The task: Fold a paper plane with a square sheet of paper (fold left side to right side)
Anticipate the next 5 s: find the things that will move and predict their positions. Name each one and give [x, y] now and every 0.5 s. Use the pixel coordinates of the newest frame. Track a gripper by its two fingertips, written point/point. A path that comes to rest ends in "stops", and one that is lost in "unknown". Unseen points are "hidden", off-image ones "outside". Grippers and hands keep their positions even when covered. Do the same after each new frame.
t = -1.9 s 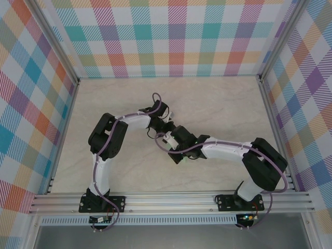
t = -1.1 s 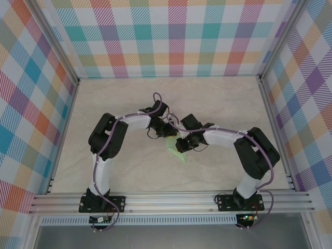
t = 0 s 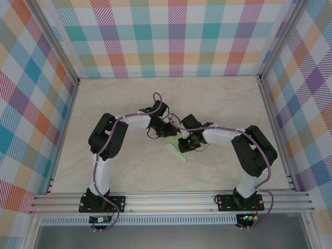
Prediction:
robot's left gripper: [175, 136]/[176, 136] [173, 134]/[177, 134] [163, 131]/[165, 130] [173, 146]/[174, 145] [174, 150]/[175, 149] [172, 151]/[173, 151] stops
robot's right gripper: [181, 149]/[181, 149] [181, 149]/[181, 149] [181, 149]/[181, 149] [181, 149]/[181, 149] [181, 149]/[181, 149] [181, 149]/[181, 149] [180, 142]/[185, 141] [175, 153]/[177, 153] [178, 158]/[181, 157] [181, 159]/[184, 158] [181, 157]/[185, 157]

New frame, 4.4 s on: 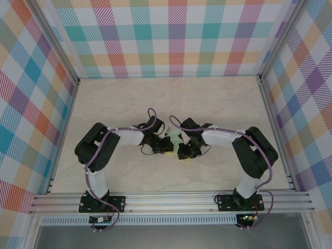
robot's left gripper: [172, 151]/[173, 151] [172, 151]/[173, 151] [172, 151]/[173, 151] [172, 151]/[173, 151] [172, 151]/[173, 151] [172, 151]/[173, 151] [172, 151]/[173, 151] [172, 150]/[173, 149] [179, 152]/[179, 152] [179, 156]/[179, 156] [177, 154]/[177, 154]

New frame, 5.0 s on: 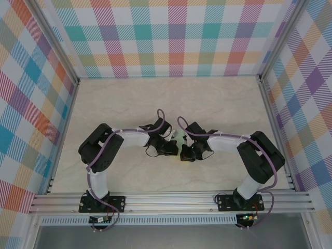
robot's left gripper: [177, 154]/[177, 154] [164, 145]/[164, 145] [173, 146]/[173, 146] [176, 149]/[176, 149] [176, 149]/[176, 149] [176, 149]/[176, 149] [176, 149]/[176, 149] [163, 136]/[170, 135] [160, 144]/[167, 142] [164, 146]/[172, 143] [169, 144]/[175, 142]
robot's right gripper: [183, 160]/[183, 160] [183, 160]/[183, 160] [183, 160]/[183, 160] [184, 160]/[184, 160] [190, 163]/[190, 163] [185, 157]/[185, 157] [186, 161]/[186, 161] [186, 150]/[193, 149] [181, 148]/[183, 148] [184, 146]/[184, 146] [184, 147]/[184, 147]

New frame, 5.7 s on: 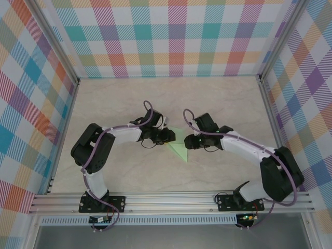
robot's left gripper: [172, 141]/[176, 140] [173, 141]/[176, 140] [174, 139]/[177, 137] [174, 137]/[178, 136] [170, 138]/[176, 135] [160, 137]/[168, 133] [167, 144]/[171, 142] [173, 146]/[177, 144] stops
robot's right gripper: [186, 144]/[192, 143] [178, 157]/[185, 153] [178, 154]/[185, 150] [179, 154]/[184, 152] [181, 154]/[183, 153] [180, 155]/[181, 155] [181, 156]/[182, 155] [182, 156]/[183, 155] [181, 156]/[183, 155] [180, 156]/[184, 155] [186, 143]/[190, 143]

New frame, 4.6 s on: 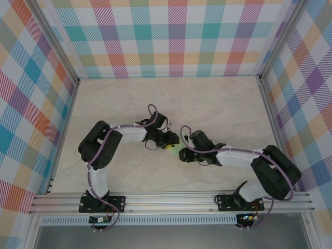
robot's left gripper: [174, 146]/[179, 144] [174, 146]/[179, 144] [174, 146]/[179, 144] [174, 146]/[179, 144] [174, 146]/[179, 144] [174, 146]/[179, 144] [178, 138]/[181, 136] [179, 139]/[182, 138] [177, 141]/[180, 140] stops
robot's right gripper: [180, 155]/[185, 154] [186, 143]/[190, 144] [180, 142]/[182, 143] [182, 143]/[182, 143] [185, 144]/[185, 144] [184, 144]/[185, 144] [183, 144]/[184, 144] [183, 144]/[184, 144] [183, 144]/[184, 144] [184, 138]/[188, 138] [177, 153]/[180, 153]

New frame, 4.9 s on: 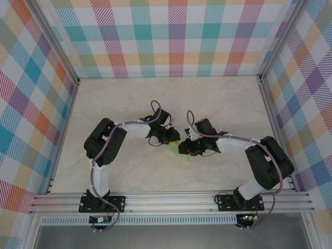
robot's left gripper: [177, 141]/[179, 140] [177, 141]/[179, 140] [177, 141]/[179, 140] [177, 142]/[179, 141] [177, 143]/[179, 142] [177, 143]/[179, 142] [177, 142]/[179, 141] [170, 133]/[173, 132] [161, 129]/[164, 127] [182, 151]/[184, 151] [182, 152]/[183, 152]
robot's right gripper: [178, 151]/[181, 152] [178, 155]/[180, 156] [178, 157]/[181, 157] [179, 159]/[182, 160] [182, 164]/[185, 165] [183, 161]/[184, 161] stops

